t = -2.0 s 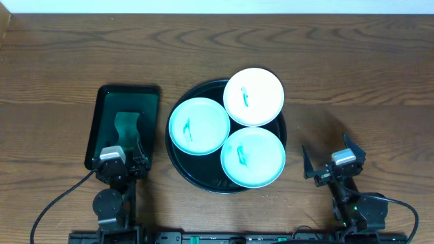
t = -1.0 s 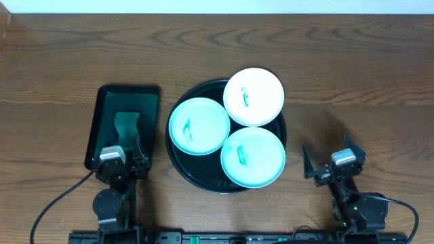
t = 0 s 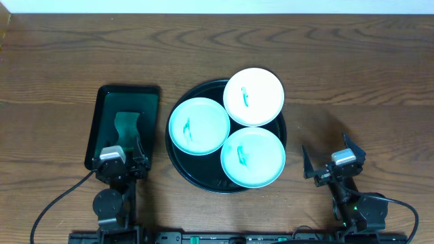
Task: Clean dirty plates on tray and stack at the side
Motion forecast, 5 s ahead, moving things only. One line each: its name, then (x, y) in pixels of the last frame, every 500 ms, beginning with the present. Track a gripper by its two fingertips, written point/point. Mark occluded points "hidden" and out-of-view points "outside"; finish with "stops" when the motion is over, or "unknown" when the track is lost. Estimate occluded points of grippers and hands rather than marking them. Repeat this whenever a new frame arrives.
robot's left gripper: (109, 142)/(135, 137) (109, 142)/(135, 137) (109, 142)/(135, 137) (110, 143)/(136, 139) (97, 113)/(126, 108) (111, 111)/(139, 107) (104, 116)/(132, 109) (101, 119)/(127, 111) (104, 119)/(129, 111) (104, 120)/(129, 112) (109, 130)/(133, 123)
robot's right gripper: (303, 145)/(340, 134) (303, 145)/(340, 134) (304, 145)/(340, 134) (305, 143)/(343, 132) (308, 112)/(347, 97) (293, 89)/(325, 77) (253, 95)/(273, 94) (226, 110)/(238, 111) (222, 122)/(231, 121) (225, 124)/(228, 124) (227, 123)/(227, 123)

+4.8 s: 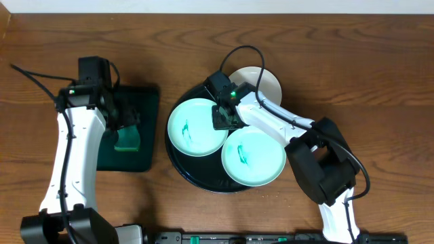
mint green plate: (254, 156) (254, 155) (254, 155) (253, 154) (253, 153) (253, 153) (253, 153) (253, 153) (253, 153) (244, 158) (248, 155)
green sponge: (127, 131) (127, 131) (127, 133) (127, 126) (127, 123) (142, 125) (167, 128) (193, 130) (188, 136) (190, 118) (195, 123)
robot's left gripper: (105, 124)/(130, 116) (118, 130)/(137, 126) (128, 136)/(131, 135) (131, 130)/(132, 129) (124, 120)/(126, 120) (144, 121)/(146, 120) (181, 127)/(183, 126) (197, 130)/(199, 129) (184, 138)/(186, 138) (191, 111)/(193, 111) (193, 127)/(195, 127)

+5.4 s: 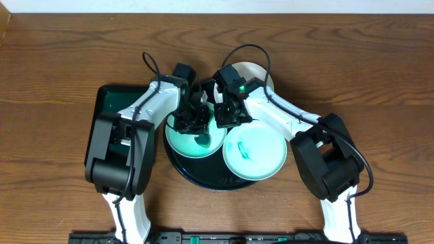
mint green plate: (196, 129) (196, 127) (195, 126) (196, 127) (196, 127) (195, 127) (195, 127) (193, 128) (197, 122) (210, 108) (207, 105)
green sponge: (200, 133) (180, 130) (189, 127) (193, 127) (197, 126) (191, 129) (175, 117) (153, 94) (129, 83) (128, 81) (121, 82)
robot's left gripper: (206, 132)/(207, 132) (177, 131)/(179, 130) (194, 127)/(196, 127) (192, 122)/(193, 122) (208, 124)/(210, 124) (174, 128)/(176, 128) (205, 126)/(206, 126) (139, 80)/(142, 79) (123, 81)/(125, 80) (125, 78)/(127, 77) (107, 80)/(109, 79)
robot's right gripper: (225, 122)/(225, 122) (225, 123)/(225, 123) (225, 123)/(225, 123) (225, 123)/(225, 123) (225, 123)/(225, 123) (224, 123)/(224, 123) (225, 123)/(225, 123) (225, 124)/(225, 124) (226, 112)/(226, 112) (232, 101)/(232, 101) (229, 95)/(229, 95)

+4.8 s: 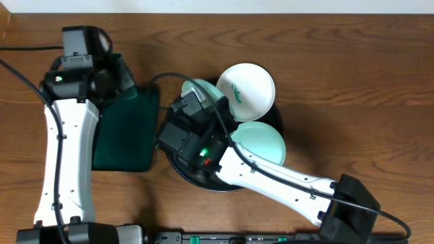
mint green plate: (207, 104) (207, 105) (237, 85) (327, 96) (317, 111) stops
mint green plate: (253, 152) (253, 152) (253, 152) (253, 152) (253, 152) (253, 152) (251, 152) (227, 154) (205, 144) (201, 143) (199, 142)
green sponge: (125, 81) (115, 83) (122, 82) (129, 82) (134, 83) (144, 86) (143, 87) (143, 88) (147, 92) (164, 110) (174, 123)
robot's left gripper: (117, 78)/(120, 77) (108, 82)/(110, 81) (116, 79)/(118, 78) (124, 80)/(126, 78) (126, 81)/(128, 80) (140, 82)/(142, 81) (140, 84)/(142, 83) (140, 84)/(142, 84) (141, 87)/(143, 86) (158, 102)/(160, 101) (184, 134)/(186, 133)
robot's right gripper: (226, 98)/(226, 98) (224, 100)/(224, 100) (275, 78)/(275, 78) (357, 109)/(357, 109) (341, 122)/(349, 126) (294, 125)/(305, 126) (278, 147)/(285, 146) (246, 134)/(246, 134) (231, 138)/(238, 138) (230, 136)/(230, 136) (229, 136)/(229, 136)

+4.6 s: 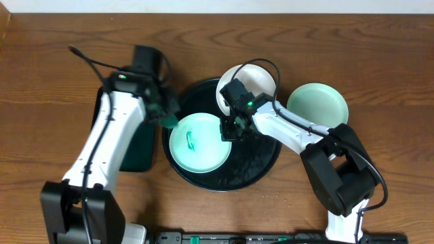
mint green plate: (200, 143) (199, 142) (197, 141) (197, 140) (197, 138) (198, 139) (198, 139) (198, 138) (202, 131) (208, 118) (208, 115)
green sponge: (167, 114) (175, 126) (183, 138) (188, 144) (188, 141) (194, 142) (197, 133) (153, 109) (135, 98) stops
robot's left gripper: (167, 110)/(169, 109) (185, 139)/(187, 138) (204, 143)/(205, 143) (186, 152)/(188, 152) (194, 140)/(196, 139) (204, 146)/(206, 146) (203, 133)/(204, 133) (150, 99)/(152, 98) (127, 96)/(130, 95) stops
robot's right gripper: (229, 136)/(229, 136) (229, 136)/(229, 136) (228, 137)/(228, 137) (227, 137)/(227, 137) (228, 137)/(228, 137) (228, 137)/(228, 137) (228, 136)/(228, 136) (227, 136)/(227, 136) (234, 120)/(234, 120) (229, 114)/(229, 114) (231, 111)/(231, 111)

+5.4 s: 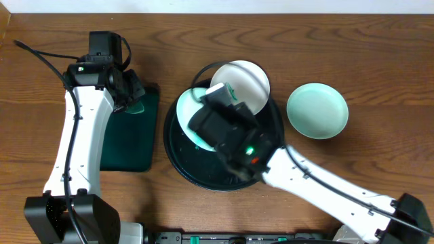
mint green plate: (205, 119) (260, 85) (333, 87) (317, 110) stops
white plate: (240, 89) (240, 89) (240, 89) (240, 89) (240, 89) (239, 90) (236, 102) (218, 119) (215, 124) stops
green sponge: (133, 98) (133, 98) (133, 98) (133, 98) (133, 98) (134, 99) (134, 99) (139, 102) (154, 105) (184, 117) (198, 127)
robot's left gripper: (127, 95)/(130, 94) (128, 95)/(130, 94) (128, 95)/(130, 94) (128, 95)/(130, 94) (128, 97)/(130, 96) (128, 97)/(130, 96) (128, 97)/(130, 96) (135, 100)/(137, 99) (153, 102)/(155, 101) (185, 115)/(187, 114) (201, 128)/(203, 128)
robot's right gripper: (232, 107)/(232, 107) (299, 86)/(299, 86) (364, 100)/(364, 100) (343, 119)/(351, 123) (283, 66)/(297, 65) (261, 83)/(271, 80) (263, 90)/(263, 90) (244, 119)/(244, 119) (242, 119)/(243, 119) stops

